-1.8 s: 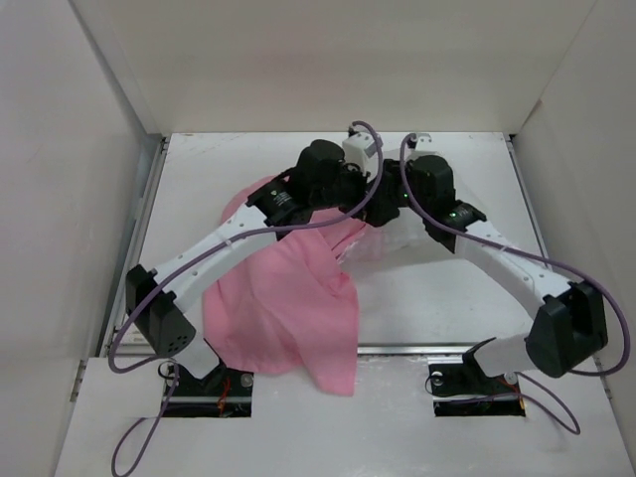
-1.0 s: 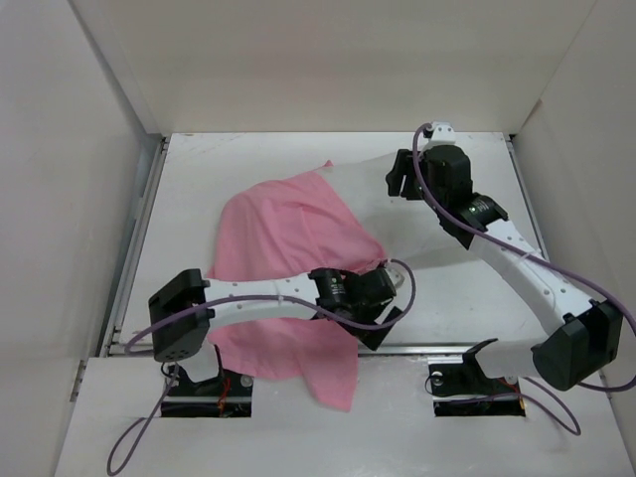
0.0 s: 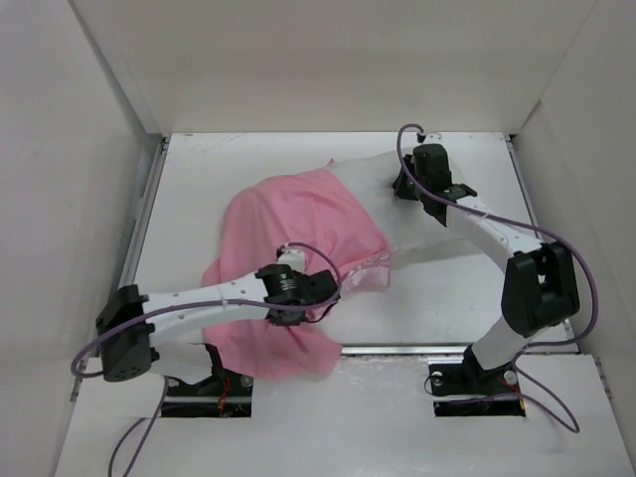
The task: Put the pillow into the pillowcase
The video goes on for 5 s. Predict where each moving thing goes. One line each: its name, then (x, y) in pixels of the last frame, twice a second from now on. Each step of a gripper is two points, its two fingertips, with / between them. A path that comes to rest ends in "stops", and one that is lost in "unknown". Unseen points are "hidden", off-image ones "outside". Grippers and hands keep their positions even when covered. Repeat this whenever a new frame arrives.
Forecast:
white pillow: (366, 213) (373, 204) (380, 195) (388, 186) (388, 184) (387, 183) (386, 183) (379, 192) (339, 241) (286, 262) (286, 262)
pink pillowcase: (292, 268) (290, 252) (288, 237) (286, 221) (277, 205) (270, 194) (267, 196) (267, 189) (299, 171) (353, 204) (353, 204)
robot's left gripper: (286, 317)/(287, 317) (253, 260)/(260, 258) (176, 218)/(206, 195) (194, 253)/(220, 232) (197, 216)/(198, 216) (154, 128)/(156, 127) (203, 134)/(235, 122) (274, 189)/(306, 182) (271, 167)/(302, 159) (241, 160)/(277, 152) (313, 244)/(349, 259)
robot's right gripper: (396, 184)/(399, 185) (437, 159)/(440, 160) (439, 156)/(442, 157) (438, 156)/(442, 157) (439, 154)/(441, 155) (439, 162)/(442, 163) (420, 138)/(441, 136) (382, 160)/(396, 157) (313, 246)/(324, 235) (317, 245)/(332, 231) (381, 263)/(401, 258)

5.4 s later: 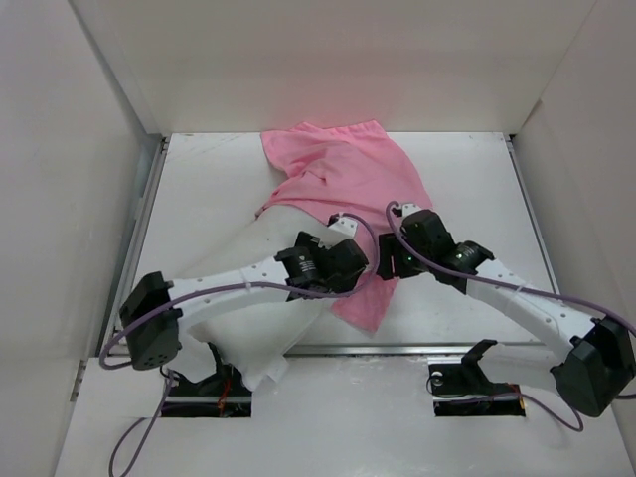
white pillow: (286, 262) (291, 256) (305, 237) (326, 201) (321, 202) (315, 231) (319, 239) (304, 209) (303, 201) (305, 201) (307, 210)
pink pillowcase: (353, 204) (351, 199) (369, 204) (430, 251) (450, 260) (357, 209) (307, 173) (358, 165) (391, 173) (394, 174) (400, 178)
robot's left gripper: (303, 264)/(339, 278) (320, 263)/(322, 263) (335, 209)/(337, 210) (349, 156)/(351, 157) (342, 185)/(344, 186) (302, 189)/(304, 189) (339, 202)/(341, 202) (316, 180)/(317, 179) (312, 188)/(345, 179) (260, 163)/(298, 152) (259, 186)/(285, 179)
robot's right gripper: (375, 271)/(394, 267) (369, 268)/(388, 265) (379, 213)/(379, 213) (350, 215)/(350, 215) (351, 214)/(351, 214) (313, 181)/(313, 181) (350, 205)/(350, 205) (363, 215)/(363, 215) (358, 232)/(368, 226) (352, 214)/(379, 201) (300, 235)/(325, 223)

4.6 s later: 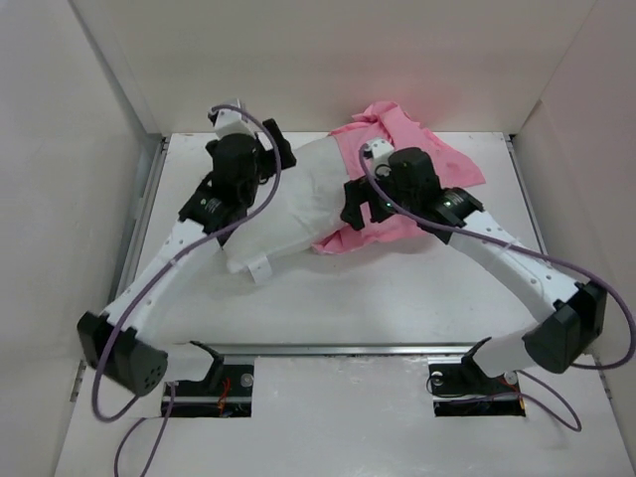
white pillow: (305, 201) (308, 211) (347, 225) (358, 229) (356, 223) (404, 214) (409, 217) (398, 210) (374, 202) (357, 201) (351, 203)
pink pillowcase: (394, 174) (401, 179) (397, 167) (402, 162) (404, 154) (393, 149) (388, 155) (352, 158) (301, 160) (258, 174) (243, 182)
robot's left gripper: (251, 156)/(289, 145) (266, 188)/(287, 183) (320, 237)/(340, 242) (252, 192)/(288, 183) (235, 211)/(269, 197) (269, 204)/(300, 202) (318, 188)/(346, 195) (335, 189)/(336, 189) (324, 215)/(325, 215) (330, 243)/(331, 243) (324, 258)/(325, 259)
robot's right gripper: (341, 216)/(368, 202) (303, 232)/(329, 221) (387, 192)/(420, 193) (327, 175)/(363, 167) (337, 212)/(339, 211) (396, 177)/(396, 177) (389, 186)/(389, 186) (384, 178)/(384, 178) (332, 191)/(332, 191) (325, 158)/(325, 158) (303, 179)/(303, 179)

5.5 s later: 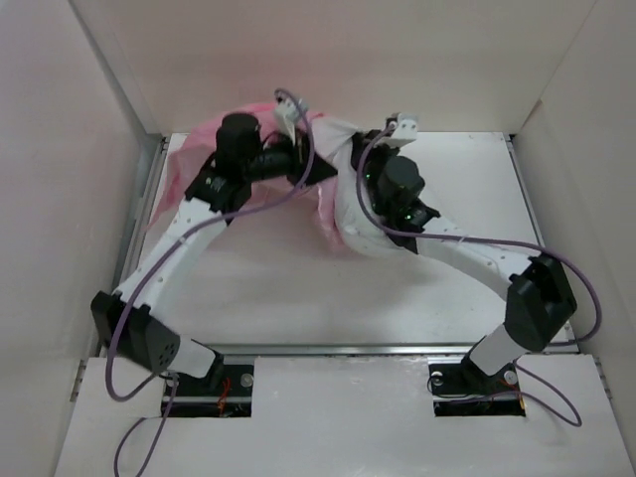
white pillow: (356, 187) (410, 155) (361, 195) (351, 208) (343, 231) (343, 233) (323, 240) (279, 243) (277, 244) (278, 241) (284, 228)
pink pillowcase: (248, 164) (373, 72) (286, 167) (268, 174) (258, 192) (256, 194) (274, 188) (313, 174) (311, 174) (303, 173) (314, 171)
robot's left gripper: (338, 169)/(339, 169) (361, 186)/(361, 186) (331, 241)/(332, 241) (304, 247)/(332, 255) (275, 201)/(312, 208) (286, 182)/(321, 185) (289, 190)/(301, 190) (274, 172)/(307, 174) (291, 208)/(328, 216) (303, 224)/(307, 225) (306, 208)/(307, 208)
robot's right gripper: (355, 129)/(355, 129) (402, 110)/(402, 110) (351, 144)/(351, 144) (316, 171)/(342, 168) (339, 170)/(362, 160) (339, 181)/(361, 175) (322, 220)/(337, 210) (321, 220)/(340, 206) (343, 207)/(361, 200) (342, 209)/(342, 209) (345, 202)/(345, 202)

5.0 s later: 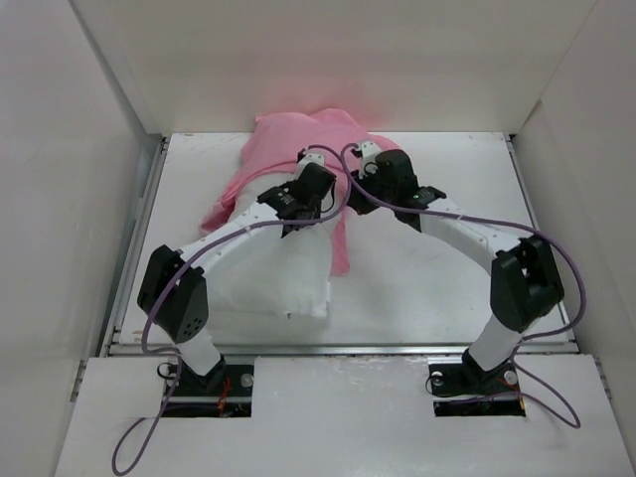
white pillow: (280, 231) (317, 205) (333, 199) (333, 199) (333, 199) (337, 199) (338, 194) (332, 208) stops
pink pillowcase: (303, 169) (398, 186) (427, 193) (427, 193) (427, 193) (429, 191) (425, 177) (432, 191) (435, 194) (433, 192) (429, 188)
robot's left gripper: (305, 212)/(307, 212) (337, 169)/(338, 169) (336, 192)/(366, 191) (292, 165)/(331, 163) (316, 182)/(341, 186) (341, 183)/(342, 184) (340, 157)/(341, 157) (333, 193)/(334, 193) (329, 190)/(360, 190) (240, 188)/(274, 175) (228, 236)/(262, 219)
robot's right gripper: (345, 202)/(345, 202) (351, 196)/(351, 196) (352, 212)/(360, 206) (382, 172)/(405, 169) (367, 164)/(388, 162) (373, 159)/(373, 159) (331, 139)/(331, 139) (329, 194)/(336, 190) (355, 194)/(385, 182) (308, 203)/(336, 182) (296, 209)/(302, 205)

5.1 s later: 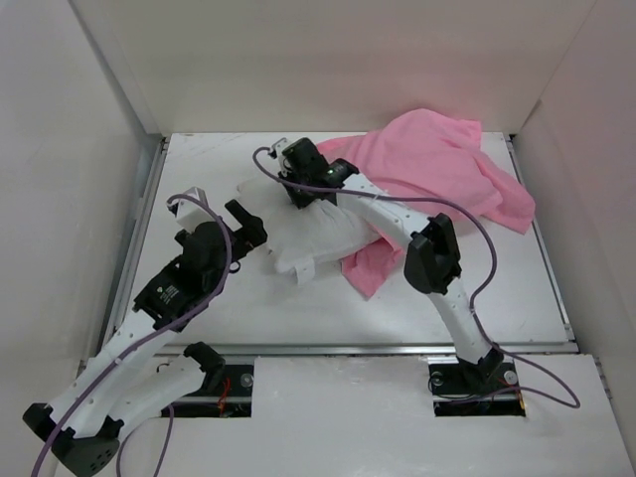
white pillow: (330, 209) (347, 152) (344, 132) (324, 144) (304, 157) (295, 160) (287, 162) (285, 151) (297, 116) (308, 81) (329, 91)
pink pillowcase: (427, 187) (420, 192) (400, 197) (384, 208) (368, 218) (366, 219) (365, 219) (353, 210) (326, 187) (299, 165) (300, 174)
robot's left gripper: (225, 237)/(259, 219) (247, 224)/(281, 208) (298, 218)/(325, 215) (300, 178)/(301, 178) (263, 180)/(264, 180) (254, 190)/(255, 190) (253, 191)/(254, 191) (253, 193)/(254, 192) (250, 191)/(252, 190) (235, 28)/(237, 28) (245, 19)/(247, 19)
robot's right gripper: (297, 200)/(297, 200) (378, 79)/(378, 79) (362, 90)/(362, 90) (339, 116)/(339, 116) (326, 144)/(337, 135) (358, 131)/(387, 119) (346, 172)/(370, 167) (336, 172)/(361, 165) (380, 162)/(380, 162) (384, 102)/(384, 102) (386, 125)/(386, 125)

